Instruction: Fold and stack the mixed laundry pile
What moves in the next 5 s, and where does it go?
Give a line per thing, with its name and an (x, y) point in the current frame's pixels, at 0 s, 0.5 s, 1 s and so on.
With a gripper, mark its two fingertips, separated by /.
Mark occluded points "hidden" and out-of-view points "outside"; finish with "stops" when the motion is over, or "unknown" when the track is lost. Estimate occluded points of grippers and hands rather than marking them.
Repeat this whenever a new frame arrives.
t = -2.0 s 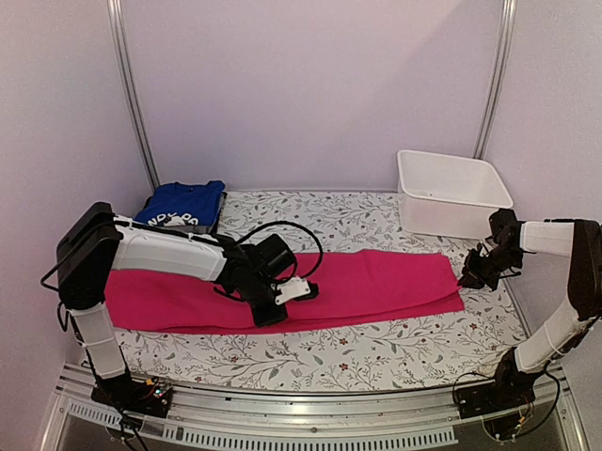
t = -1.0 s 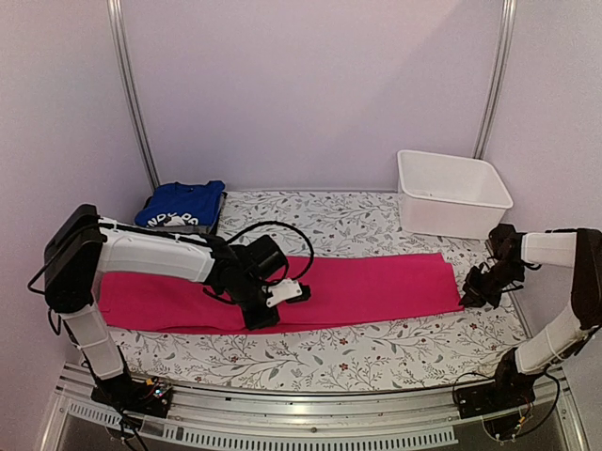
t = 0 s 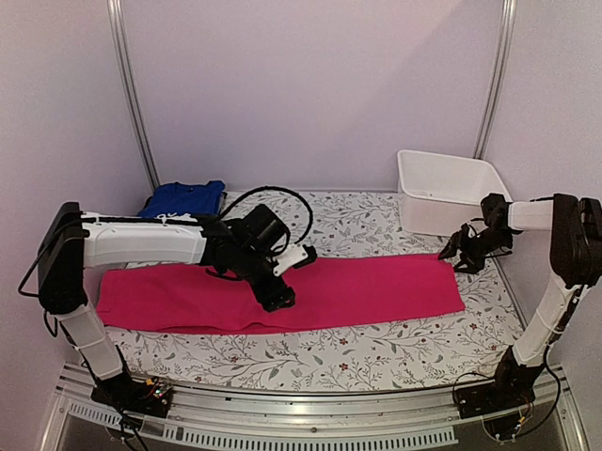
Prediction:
pink trousers: (276, 294) (276, 294) (276, 294) (276, 294) (281, 296) (305, 307) stops
robot's left gripper: (278, 278)/(292, 304) (274, 282)/(288, 308) (252, 257)/(277, 282) (218, 254)/(247, 255) (225, 307)/(255, 308) (268, 326)/(293, 338) (232, 247)/(255, 243) (248, 253)/(264, 253) (266, 260)/(273, 263) (263, 247)/(263, 247) (238, 243)/(255, 245)
robot's right gripper: (440, 257)/(453, 269) (437, 248)/(440, 252) (443, 256)/(456, 265) (390, 254)/(404, 256) (390, 287)/(404, 291) (432, 287)/(445, 296) (361, 240)/(372, 241) (300, 297)/(307, 293) (315, 327)/(320, 324) (317, 328)/(321, 325) (310, 322)/(319, 317)

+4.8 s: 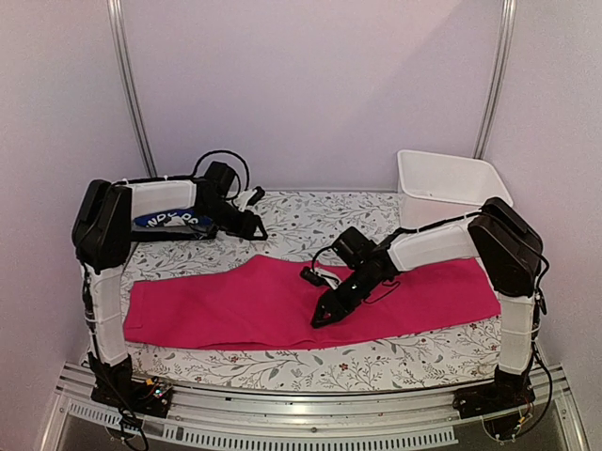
pink trousers: (304, 305) (304, 305) (304, 304) (308, 283) (318, 281) (329, 280) (333, 279) (333, 279) (333, 278) (334, 278) (326, 277)
robot's left gripper: (253, 235)/(265, 238) (245, 280)/(264, 283) (216, 311)/(238, 304) (194, 252)/(219, 238) (215, 275)/(236, 264) (201, 252)/(222, 238) (170, 265)/(185, 251) (179, 268)/(190, 257) (182, 248)/(182, 248) (169, 266)/(188, 253) (187, 267)/(188, 267)
robot's right gripper: (314, 328)/(320, 324) (310, 310)/(317, 305) (325, 326)/(331, 324) (338, 299)/(345, 300) (360, 306)/(367, 308) (361, 302)/(368, 305) (362, 305)/(369, 307) (362, 305)/(369, 307) (362, 305)/(369, 307) (362, 303)/(369, 306) (366, 294)/(374, 296)

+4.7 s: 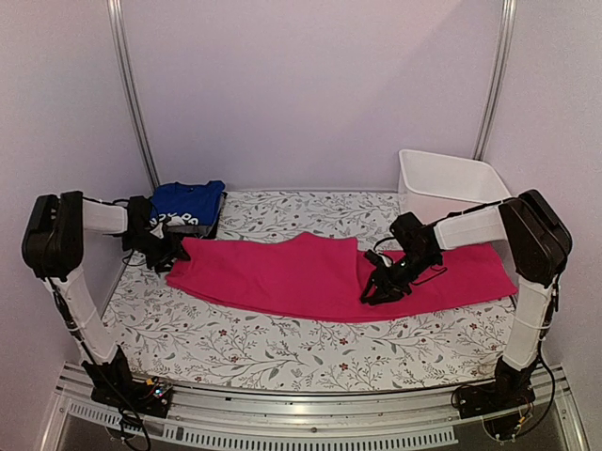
pink trousers: (335, 277) (319, 277) (303, 277) (299, 277) (299, 277) (299, 277) (307, 278) (342, 279) (344, 289) (346, 299) (348, 298)
robot's left gripper: (178, 267)/(190, 258) (162, 277)/(163, 276) (127, 256)/(146, 244) (172, 248)/(194, 241) (172, 246)/(194, 239) (171, 244)/(196, 236) (167, 244)/(196, 235) (158, 235)/(185, 221) (161, 249)/(186, 232) (160, 250)/(185, 233) (159, 255)/(184, 239)
robot's right gripper: (364, 300)/(371, 302) (365, 283)/(374, 286) (382, 264)/(393, 267) (466, 241)/(483, 250) (466, 268)/(487, 275) (452, 268)/(461, 270) (485, 253)/(487, 254) (437, 220)/(438, 221) (321, 257)/(322, 258) (353, 295)/(354, 295) (336, 259)/(337, 259)

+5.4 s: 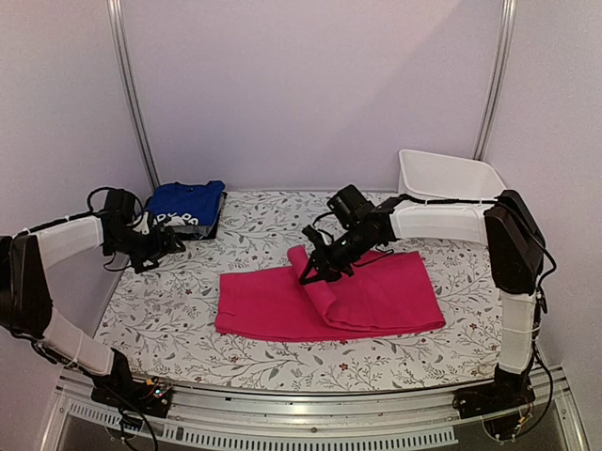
pink trousers: (336, 299) (326, 299) (322, 299) (320, 299) (317, 299) (315, 299) (309, 299) (309, 299) (310, 299) (315, 296) (326, 289)
robot's left gripper: (159, 264)/(184, 248) (155, 268)/(181, 253) (156, 268)/(181, 253) (156, 268)/(181, 254) (157, 268)/(182, 253) (157, 268)/(182, 254) (158, 262)/(181, 247) (196, 273)/(217, 261) (240, 300)/(261, 293) (244, 297)/(268, 288) (233, 280)/(260, 270)
robot's right gripper: (301, 284)/(302, 284) (265, 281)/(267, 282) (251, 279)/(252, 279) (242, 279)/(244, 280) (235, 278)/(236, 279) (223, 276)/(233, 282) (221, 262)/(234, 269) (333, 269)/(347, 277) (399, 275)/(416, 285) (397, 292)/(406, 295) (426, 262)/(427, 262)

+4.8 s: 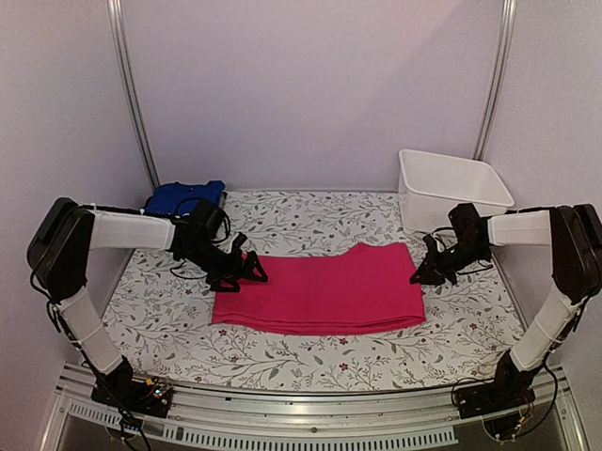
pink trousers: (320, 292) (340, 282) (345, 276) (327, 277) (317, 279) (312, 281) (304, 283) (301, 284) (293, 282) stops
robot's left gripper: (239, 289)/(266, 279) (236, 283)/(261, 272) (264, 288)/(272, 282) (274, 289)/(276, 288) (276, 293)/(277, 292) (277, 293)/(277, 293) (271, 295)/(278, 289) (234, 302)/(249, 290) (219, 288)/(234, 274) (222, 256)/(234, 247) (267, 296)/(278, 290)
robot's right gripper: (413, 280)/(413, 281) (426, 244)/(426, 244) (390, 229)/(390, 230) (319, 224)/(320, 224) (281, 251)/(281, 251) (264, 257)/(265, 257) (258, 260)/(258, 261) (256, 262)/(256, 262) (244, 268)/(248, 273) (247, 231)/(253, 244) (305, 282)/(310, 290)

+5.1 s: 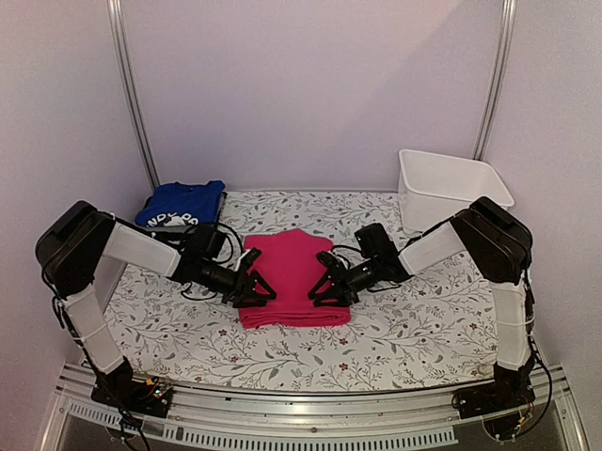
pink trousers: (293, 279) (287, 268) (294, 267) (295, 263) stops
robot's left gripper: (265, 303)/(274, 296) (244, 250)/(257, 241) (260, 280)/(274, 272) (258, 254)/(272, 243) (199, 211)/(218, 196) (188, 255)/(205, 234) (187, 268)/(203, 247) (193, 284)/(208, 260) (223, 287)/(233, 260) (251, 282)/(262, 256) (242, 286)/(259, 261)
robot's right gripper: (309, 299)/(314, 307) (266, 296)/(271, 303) (314, 249)/(320, 254) (319, 312)/(326, 316) (286, 239)/(296, 234) (245, 312)/(252, 299) (259, 312)/(269, 291) (265, 300)/(265, 299) (263, 288)/(264, 288) stops

